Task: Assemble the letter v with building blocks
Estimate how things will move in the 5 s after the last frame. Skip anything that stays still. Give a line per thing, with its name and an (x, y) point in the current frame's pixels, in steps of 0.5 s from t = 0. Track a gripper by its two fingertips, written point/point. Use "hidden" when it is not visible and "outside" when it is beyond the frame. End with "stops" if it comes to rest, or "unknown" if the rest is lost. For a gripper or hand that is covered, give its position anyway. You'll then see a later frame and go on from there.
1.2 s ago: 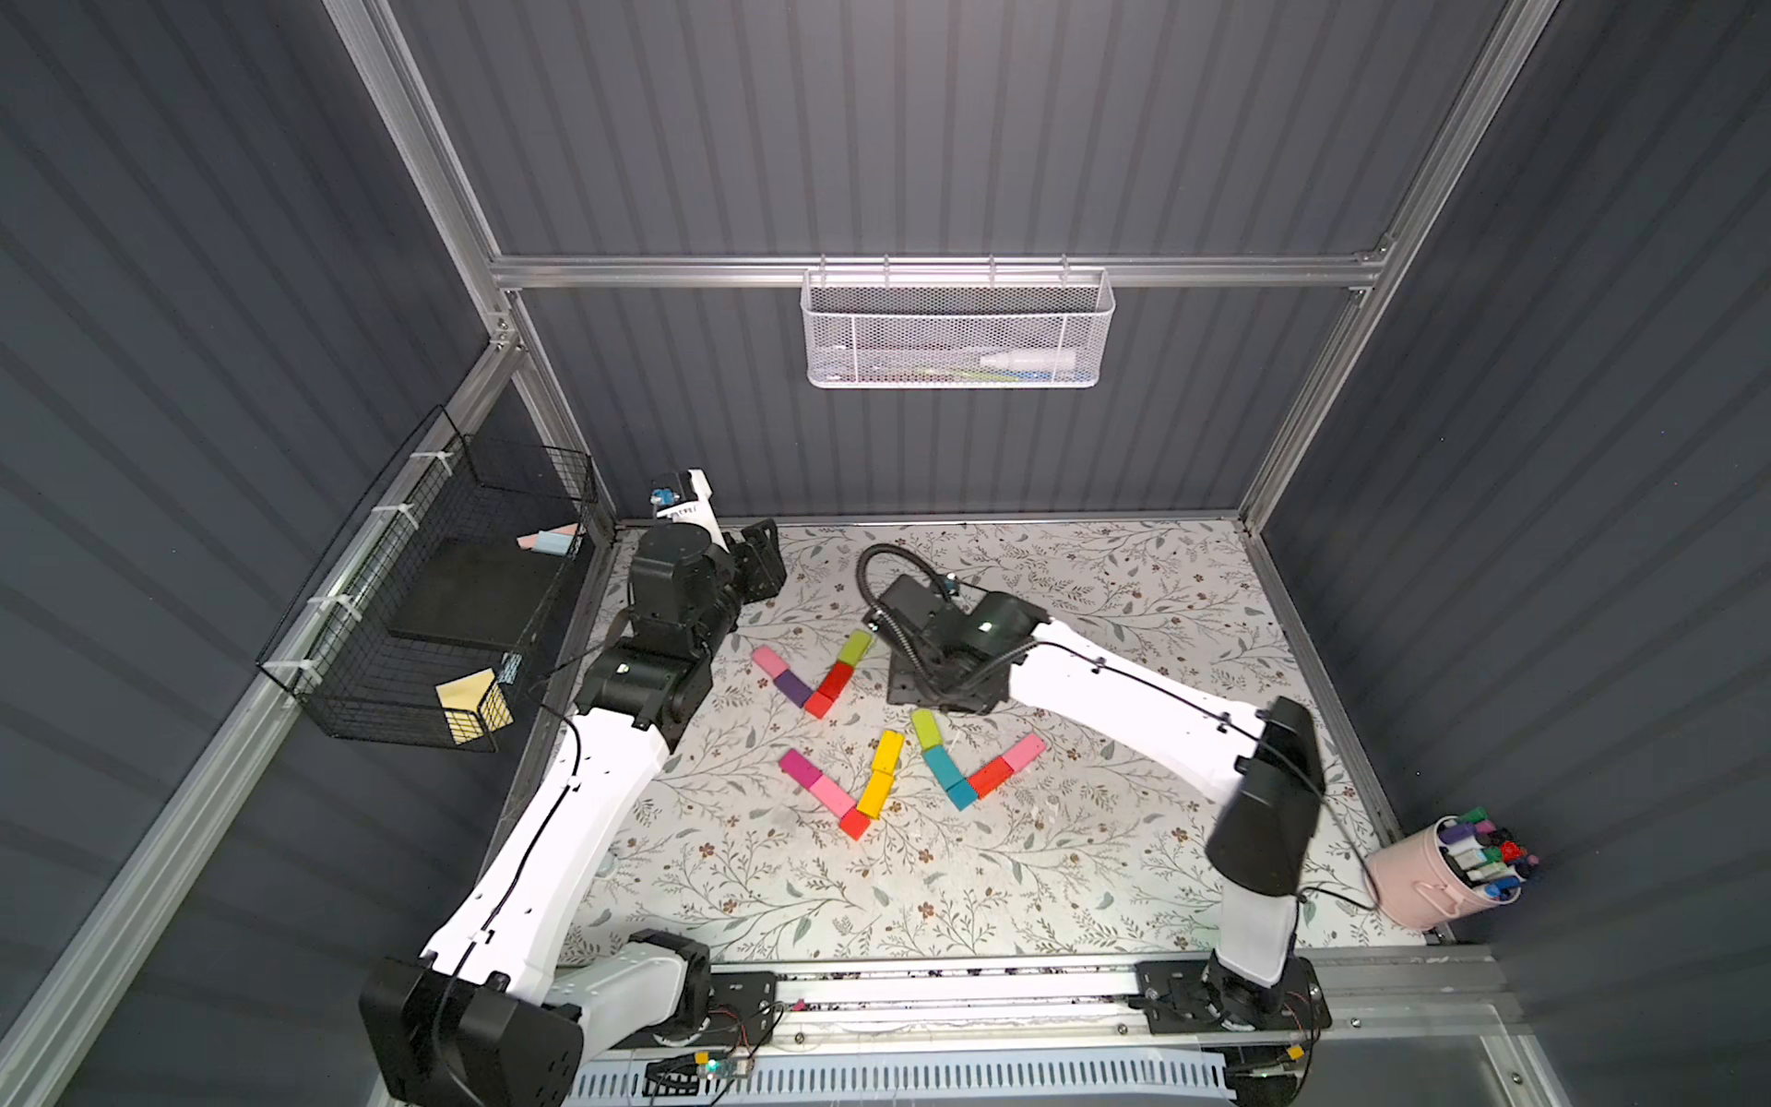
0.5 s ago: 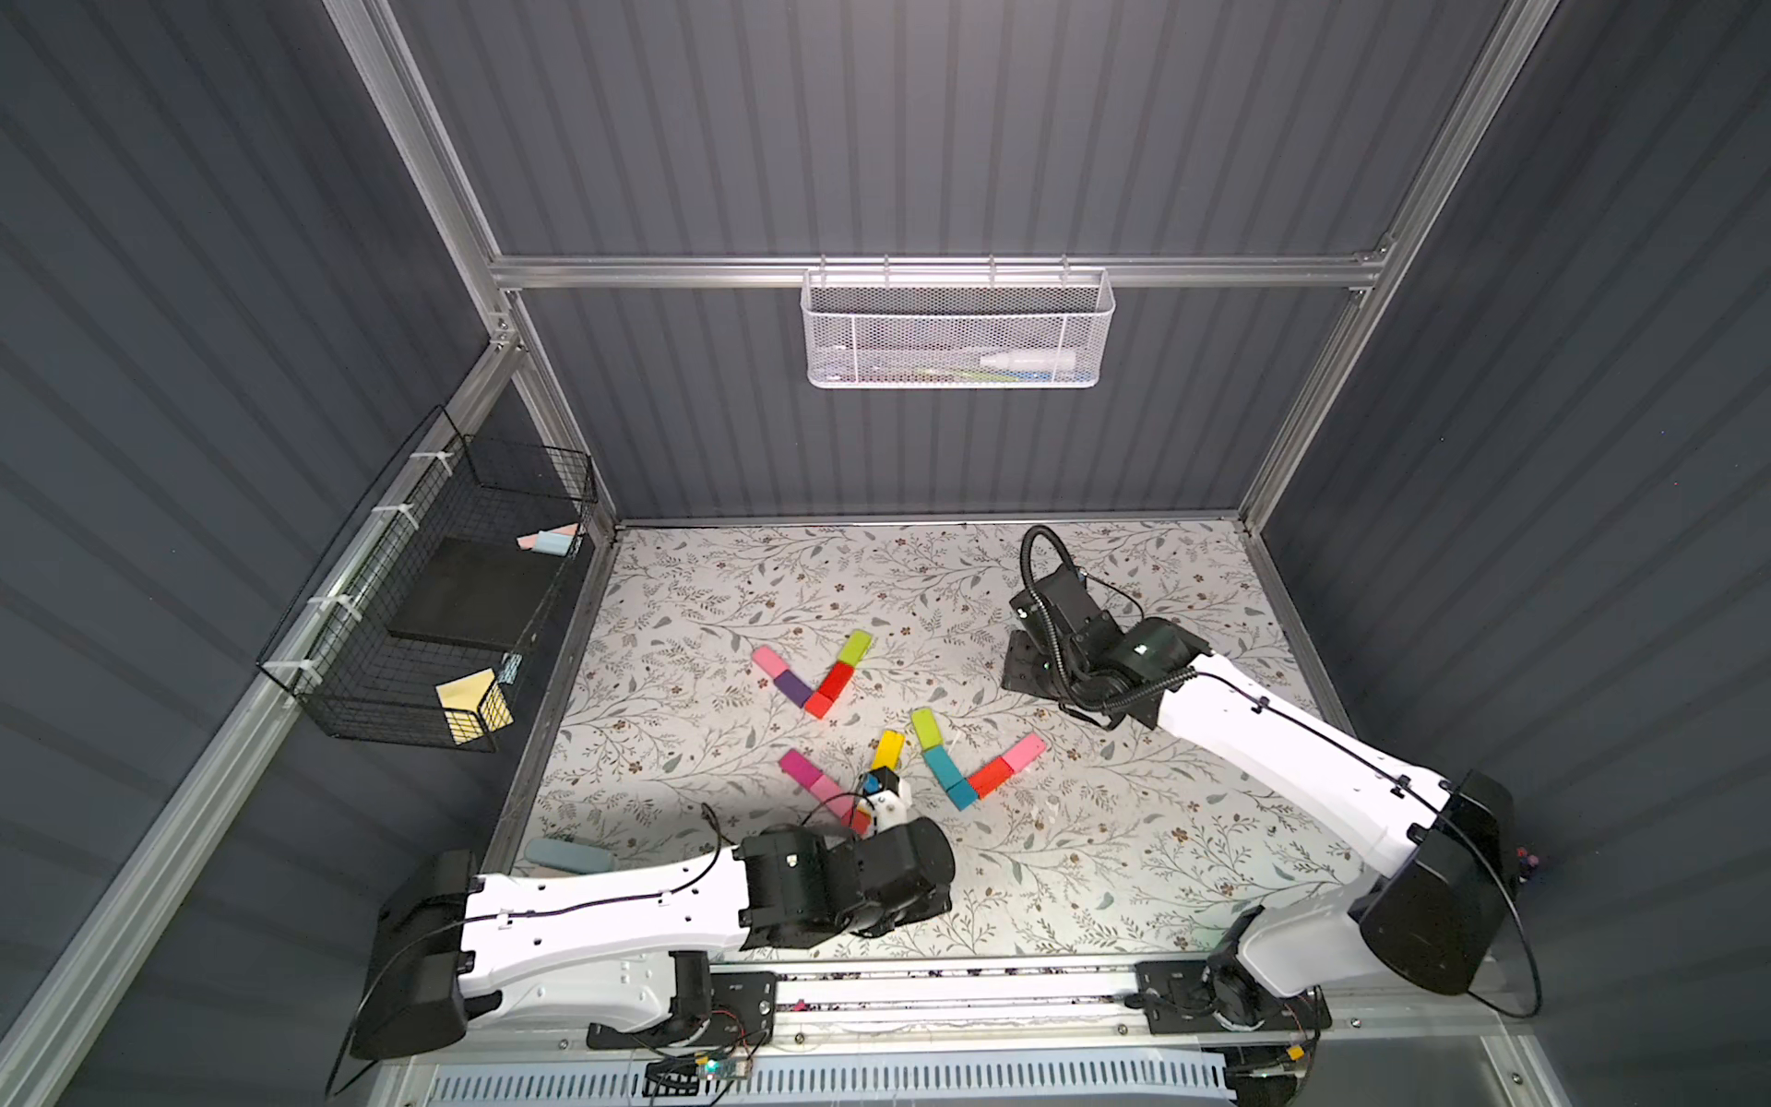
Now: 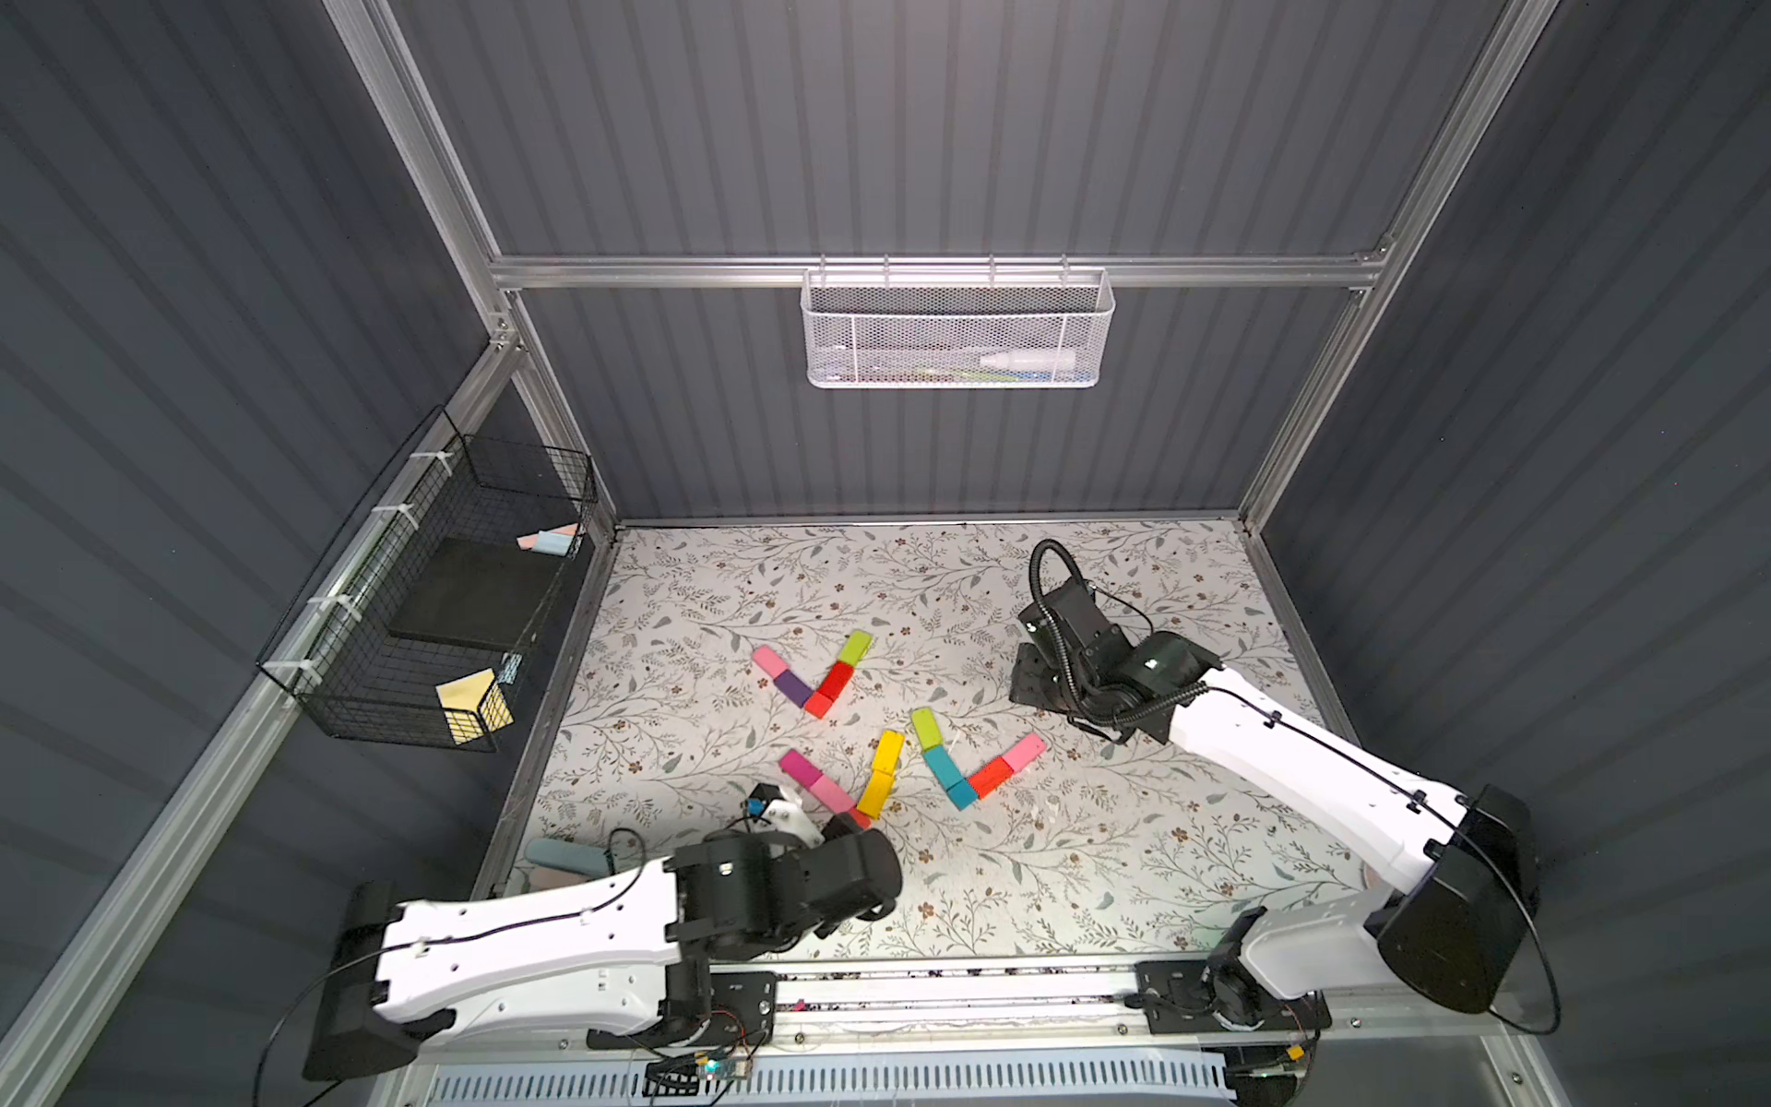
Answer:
robot's left gripper: (868, 852)/(869, 852) (872, 867)/(873, 866) (871, 780)/(872, 779) (713, 616)/(717, 591) (732, 560)/(759, 524) (775, 503)/(817, 472) (793, 481)/(837, 458) (797, 476)/(842, 454) (797, 476)/(842, 454) (796, 483)/(845, 461) (754, 458)/(833, 423)
robot's right gripper: (1014, 673)/(1055, 682) (1006, 680)/(1046, 689) (971, 714)/(997, 719) (885, 836)/(886, 836) (843, 877)/(844, 876) (840, 859)/(841, 858) (846, 852)/(847, 851) (850, 849)/(851, 848) (854, 847)/(855, 846) (855, 847)/(856, 846) (869, 760)/(934, 722)

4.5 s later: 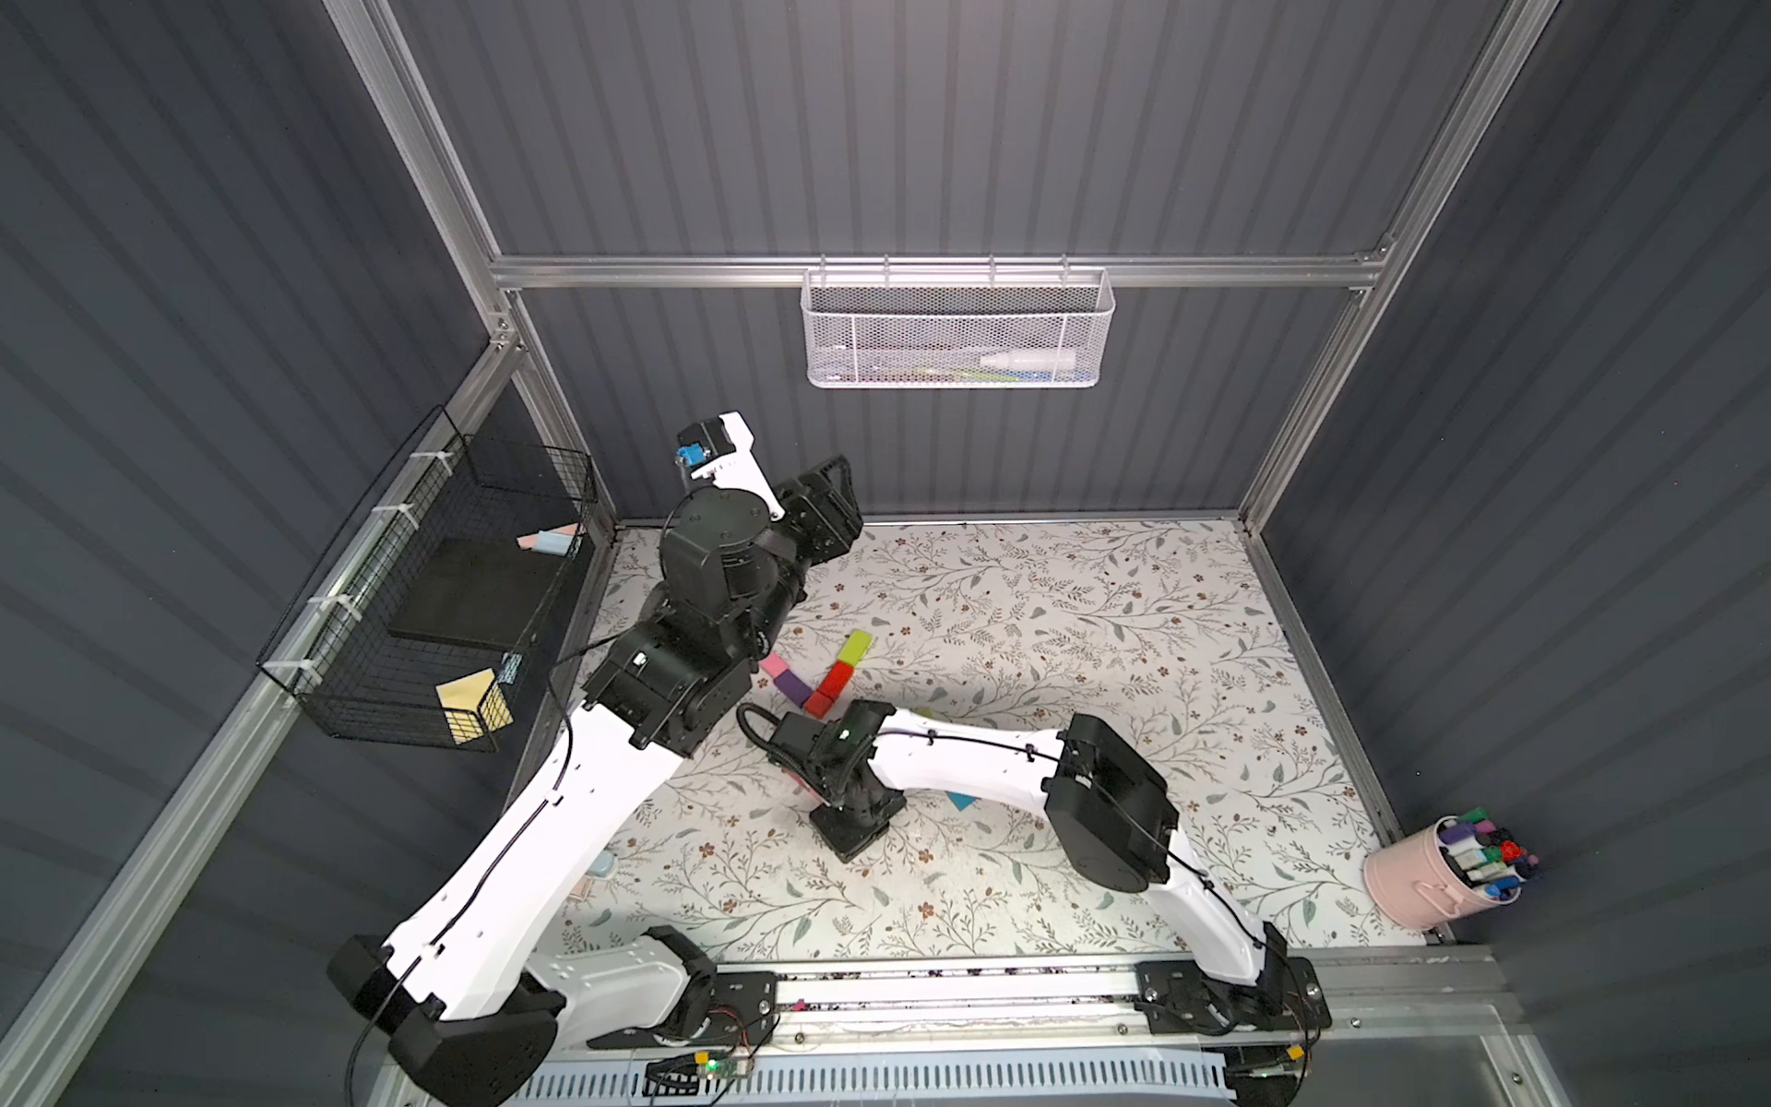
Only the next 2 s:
robot's left gripper: (796, 483)/(844, 461) (754, 458)/(833, 423) (654, 557)/(718, 515) (626, 610)/(694, 584) (660, 600)/(728, 584)
robot's right gripper: (855, 847)/(856, 846) (869, 761)/(934, 722) (1183, 616)/(1261, 640) (1206, 671)/(1271, 704) (1146, 662)/(1212, 675)

